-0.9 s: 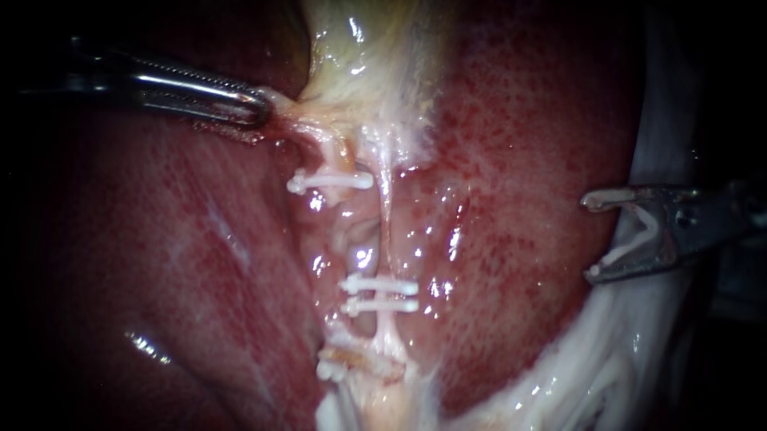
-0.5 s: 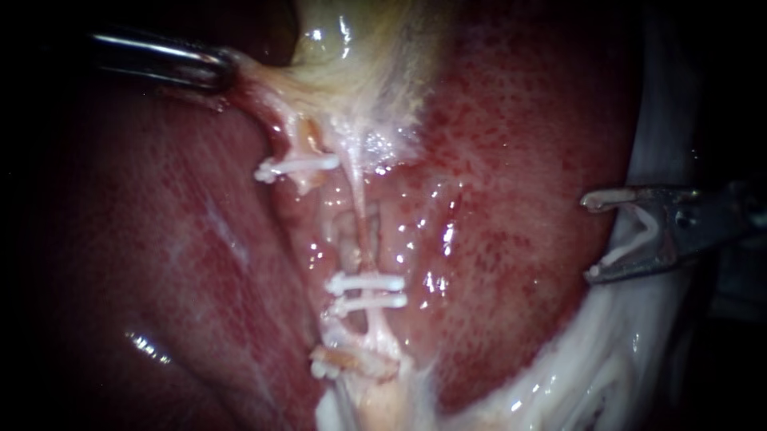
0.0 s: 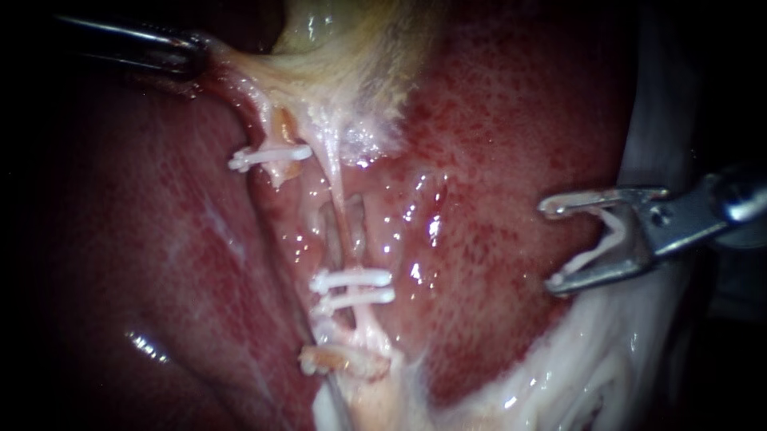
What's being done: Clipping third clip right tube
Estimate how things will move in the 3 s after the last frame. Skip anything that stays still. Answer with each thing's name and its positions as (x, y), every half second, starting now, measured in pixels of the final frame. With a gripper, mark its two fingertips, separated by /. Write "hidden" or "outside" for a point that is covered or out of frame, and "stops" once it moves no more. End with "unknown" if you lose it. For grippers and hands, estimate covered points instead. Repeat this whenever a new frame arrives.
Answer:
white surgical clip: (596, 235) (441, 223) (398, 219) (360, 227) (353, 226) (348, 220) (345, 214)
right gripper: (541, 206)/(548, 286) (392, 198)/(388, 271) (357, 195)/(352, 254) (312, 207)/(309, 262) (303, 209)/(305, 259) (297, 211)/(299, 241) (294, 212)/(295, 224)

